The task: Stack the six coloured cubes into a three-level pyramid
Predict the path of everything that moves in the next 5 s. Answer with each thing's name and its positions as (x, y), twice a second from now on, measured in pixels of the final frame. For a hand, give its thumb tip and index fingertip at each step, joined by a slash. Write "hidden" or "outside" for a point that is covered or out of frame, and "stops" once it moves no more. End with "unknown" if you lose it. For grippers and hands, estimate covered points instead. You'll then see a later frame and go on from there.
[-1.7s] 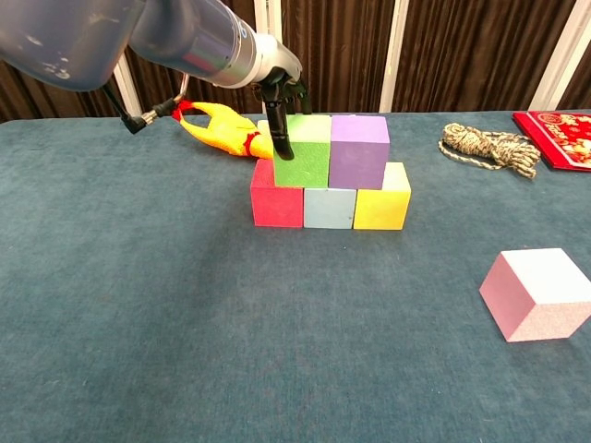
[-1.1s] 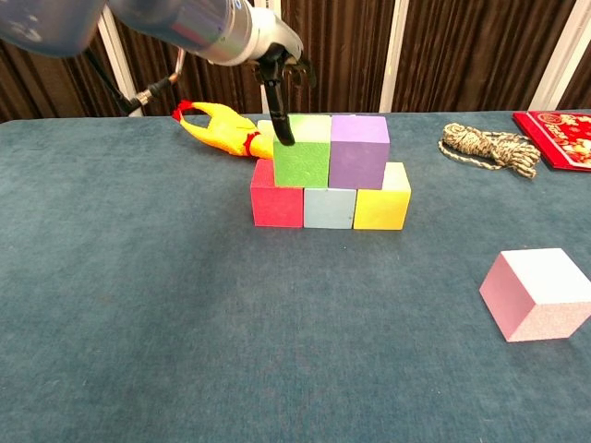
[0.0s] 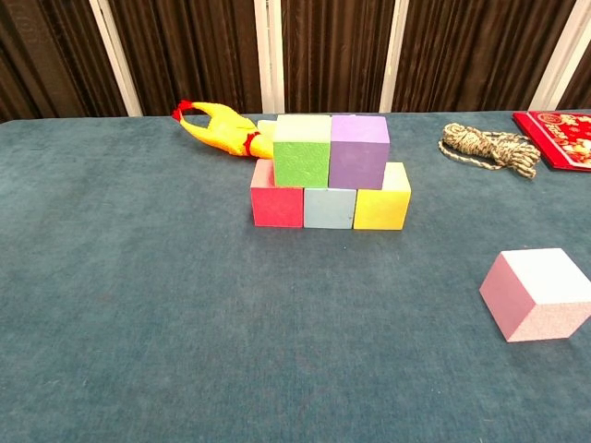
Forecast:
pink cube: (537, 294) (537, 294) (537, 294) (537, 294) (537, 294) (537, 294) (537, 294) (538, 295) (537, 290) (555, 238) (558, 77)
right robot hand: outside outside (582, 324)/(508, 210) (579, 320)/(507, 215) (577, 317)/(507, 228) (567, 317)/(505, 242) (565, 316)/(511, 251) (567, 316)/(517, 256) (561, 312)/(517, 253) (584, 260)/(540, 199) (585, 89)/(553, 32)

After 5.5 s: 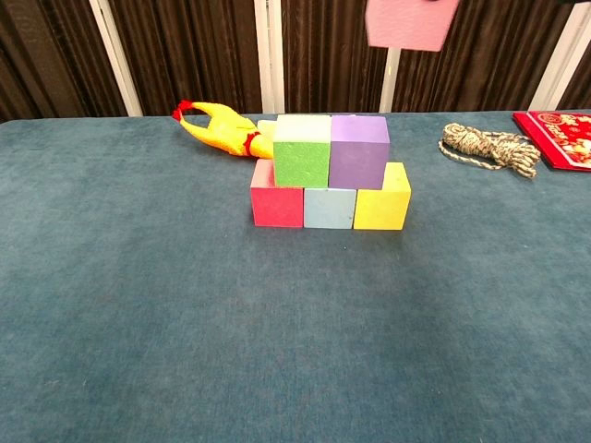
pink cube: (413, 9) (341, 57) (329, 75) (329, 77) (324, 90) (325, 96) (328, 97) (330, 96) (331, 99) stops
right robot hand: (428, 0)/(406, 0) (351, 57)/(342, 27) (341, 77)/(331, 45) (339, 78)/(330, 47) (333, 91)/(323, 61) (334, 97)/(324, 67) (337, 97)/(327, 67) (339, 97)/(329, 66) (339, 101)/(330, 69) stops

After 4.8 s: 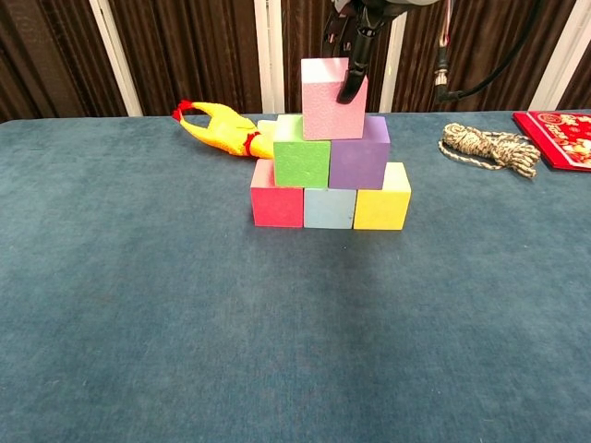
right robot hand: (343, 100)/(332, 68) (345, 102)/(334, 70) (345, 104)/(335, 68) (346, 105)/(333, 59) (346, 102)/(332, 47) (346, 101)/(332, 45) (349, 100)/(334, 42) (374, 76)/(351, 23) (493, 21)/(466, 4) outside outside

